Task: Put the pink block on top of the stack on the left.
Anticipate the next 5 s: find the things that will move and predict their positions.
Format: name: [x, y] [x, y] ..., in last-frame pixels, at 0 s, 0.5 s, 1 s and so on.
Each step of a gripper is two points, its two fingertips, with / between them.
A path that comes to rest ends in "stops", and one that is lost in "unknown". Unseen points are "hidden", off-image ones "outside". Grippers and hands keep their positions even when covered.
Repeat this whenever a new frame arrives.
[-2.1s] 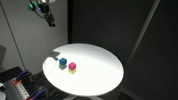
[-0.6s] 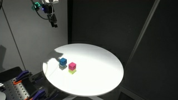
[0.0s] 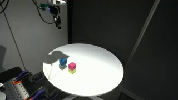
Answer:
gripper: [60, 29]/[57, 27] [62, 33]/[59, 30] [66, 37]/[62, 34] [70, 41]/[66, 38] [72, 46]/[66, 42] [73, 49]/[66, 46] [75, 50]/[67, 47] [76, 54]/[69, 51] [76, 56]/[69, 52] stops

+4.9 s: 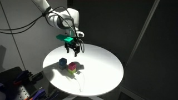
gripper: [75, 57]/[68, 53] [75, 58]/[68, 54] [75, 59]/[68, 56] [75, 61]/[68, 57] [75, 63]/[69, 59] [75, 64]/[69, 60] [75, 65]/[69, 61] [75, 66]/[69, 62] [75, 66]/[69, 62] stops

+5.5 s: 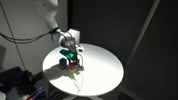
pink block: [72, 66] [72, 66] [73, 65] [73, 64] [73, 60] [72, 57] [69, 55] [66, 55] [63, 55] [62, 55] [62, 55]
gripper: [75, 68]/[70, 64] [74, 68]/[71, 65] [74, 67]/[71, 64] [75, 64]/[71, 62] [76, 60]/[72, 58] [74, 57]/[70, 55] [71, 55]/[67, 54] [68, 55]/[64, 53] [65, 55]/[62, 54] [64, 55]/[60, 54] [64, 55]/[60, 53]

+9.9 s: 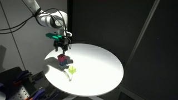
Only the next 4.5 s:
gripper: [63, 54]/[57, 52] [62, 53]/[55, 50] [62, 50]/[56, 47] [61, 47]/[55, 43] [61, 44]/[55, 41] [60, 42]/[54, 38] [58, 41]/[52, 38] [56, 41]/[49, 37] [55, 41]/[49, 37] unknown

